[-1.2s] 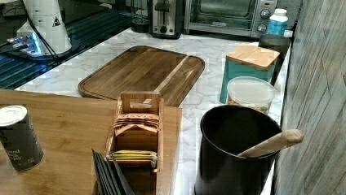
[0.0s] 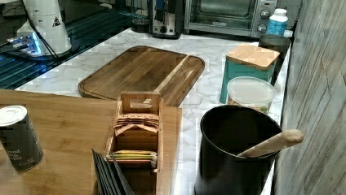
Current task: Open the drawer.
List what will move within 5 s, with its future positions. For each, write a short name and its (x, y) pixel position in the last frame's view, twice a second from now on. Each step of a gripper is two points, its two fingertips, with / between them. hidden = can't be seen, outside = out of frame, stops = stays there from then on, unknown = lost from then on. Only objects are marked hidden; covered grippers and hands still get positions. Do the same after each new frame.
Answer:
wooden drawer: hidden hidden hidden hidden hidden hidden hidden hidden (75, 144) (78, 136) (85, 123)
black robot gripper: (159, 22)/(172, 13) (131, 47)/(147, 36) (102, 72)/(121, 58) (93, 84)/(112, 68) (103, 95)/(120, 79) (107, 102)/(123, 88) (107, 105)/(122, 94) (106, 106)/(122, 97) (109, 102)/(122, 92) (114, 95)/(127, 85) (122, 86)/(135, 78)

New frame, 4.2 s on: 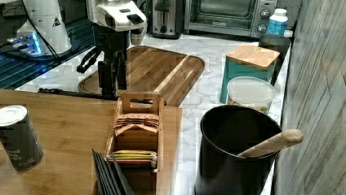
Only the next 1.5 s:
wooden drawer: (75, 144) (81, 131) (87, 118) (94, 105)
black robot gripper: (110, 100)/(123, 89) (117, 92)/(131, 82) (125, 83)/(139, 75) (132, 74)/(147, 67)

